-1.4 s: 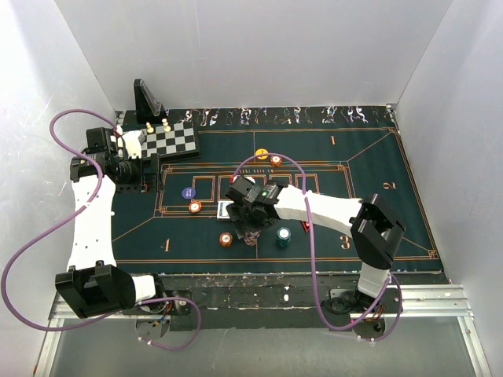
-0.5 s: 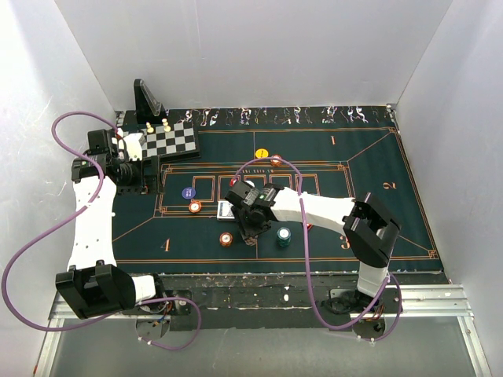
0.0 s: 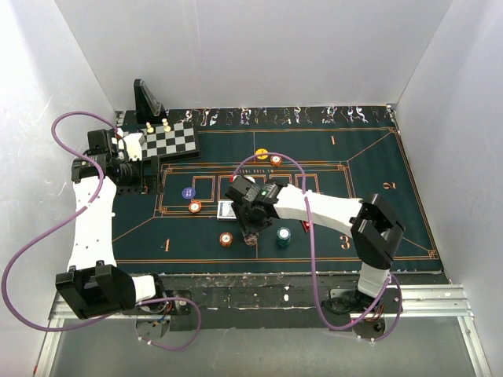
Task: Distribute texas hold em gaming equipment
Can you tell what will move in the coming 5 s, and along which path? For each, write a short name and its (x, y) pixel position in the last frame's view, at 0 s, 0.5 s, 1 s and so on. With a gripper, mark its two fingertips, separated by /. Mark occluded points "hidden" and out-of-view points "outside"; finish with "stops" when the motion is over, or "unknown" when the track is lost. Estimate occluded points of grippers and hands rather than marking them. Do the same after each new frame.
grey and white poker chips: (250, 233) (228, 227) (206, 222) (195, 221) stops
robot's right gripper: (247, 234)/(257, 229) (212, 211)/(222, 206) (194, 219)/(204, 214) (189, 222)/(198, 217) (191, 225)/(199, 220) (186, 227)/(200, 219) (191, 212)/(209, 202) (239, 234)/(259, 224) (241, 235)/(260, 226) (243, 237)/(259, 231) (246, 237)/(256, 233)

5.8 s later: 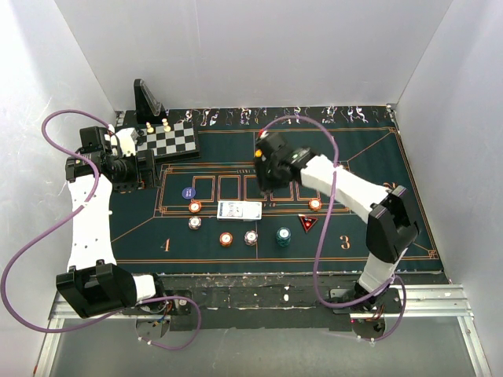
grey and white poker chips: (266, 192) (288, 162) (293, 159) (293, 159) (293, 159) (293, 159) (293, 159) (293, 159) (293, 159) (293, 159) hidden
grey and white poker chips: (251, 238) (251, 238) (251, 238) (251, 238) (251, 238) (251, 238) (251, 238) (251, 238) (251, 236) (255, 223) (272, 214)
robot's right gripper: (260, 189)/(270, 188) (285, 162)/(294, 162) (290, 159)/(299, 160) (285, 158)/(302, 160) (255, 164)/(277, 161) (242, 233)/(263, 223) (243, 241)/(260, 231) (246, 240)/(257, 235) (247, 239)/(256, 234) (248, 225)/(259, 221) (279, 208)/(290, 207)

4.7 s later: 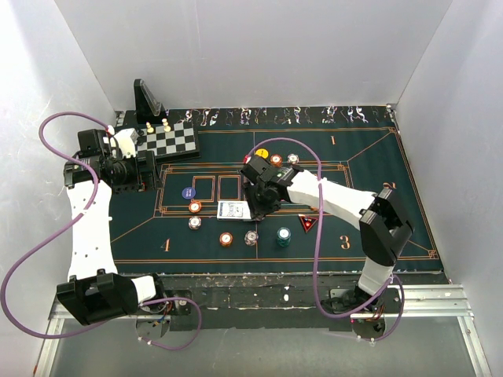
grey and white poker chips: (258, 218) (284, 211) (300, 206) (299, 205) (299, 205) hidden hidden hidden hidden hidden hidden
teal poker chips: (283, 235) (283, 235) (283, 235) (283, 235) (283, 235) (283, 235) (283, 235) (283, 235) (283, 235) (253, 232) (222, 229)
robot's right gripper: (254, 216)/(264, 213) (293, 203)/(303, 203) (295, 206)/(305, 206) (292, 203)/(309, 203) (267, 193)/(287, 189) (270, 230)/(292, 223) (274, 235)/(292, 229) (277, 236)/(289, 232) (277, 236)/(288, 232) (273, 228)/(284, 224) (220, 215)/(230, 210)

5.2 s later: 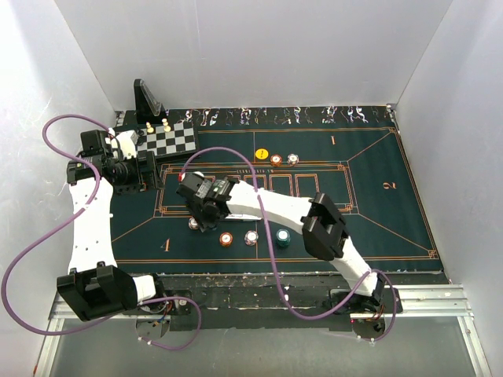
teal poker chips: (207, 228) (199, 236) (194, 240) (192, 241) stops
robot's right gripper: (206, 228)/(215, 221) (196, 242)/(205, 235) (190, 243)/(198, 236) (184, 242)/(192, 236) (184, 245)/(194, 236) (197, 225)/(213, 212) (269, 233)/(289, 224) (274, 236)/(292, 229) (276, 239)/(292, 234) stops

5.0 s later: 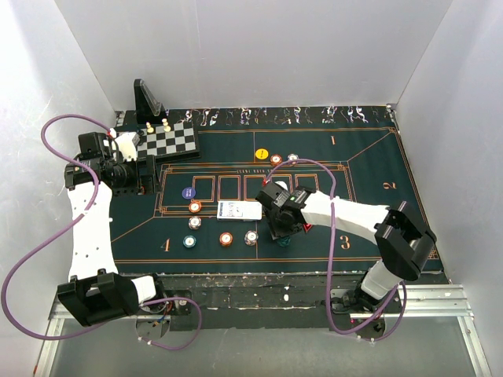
teal poker chips: (283, 236) (281, 225) hidden hidden hidden (312, 163) stops
robot's right gripper: (278, 236)/(288, 233) (281, 194)/(292, 192) (305, 161)/(315, 162) (305, 161)/(319, 163) (300, 153)/(321, 156) (277, 237)/(299, 231) (273, 243)/(294, 237) (275, 243)/(289, 239) (278, 242)/(288, 239) (284, 231)/(295, 229) (321, 223)/(333, 226)

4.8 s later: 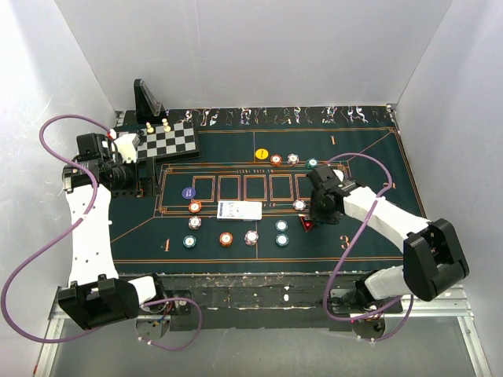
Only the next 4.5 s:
robot's left gripper: (132, 193)/(161, 192) (133, 193)/(161, 192) (135, 193)/(162, 193) (142, 189)/(168, 192) (202, 188)/(215, 207) (227, 194)/(229, 217) (240, 191)/(239, 216) (241, 199)/(238, 223) (238, 200)/(236, 224) (237, 206)/(236, 222)
robot's right gripper: (314, 221)/(325, 222) (323, 222)/(334, 225) (324, 222)/(335, 225) (320, 213)/(341, 219) (311, 198)/(333, 204) (300, 189)/(320, 194) (299, 186)/(319, 191) stops

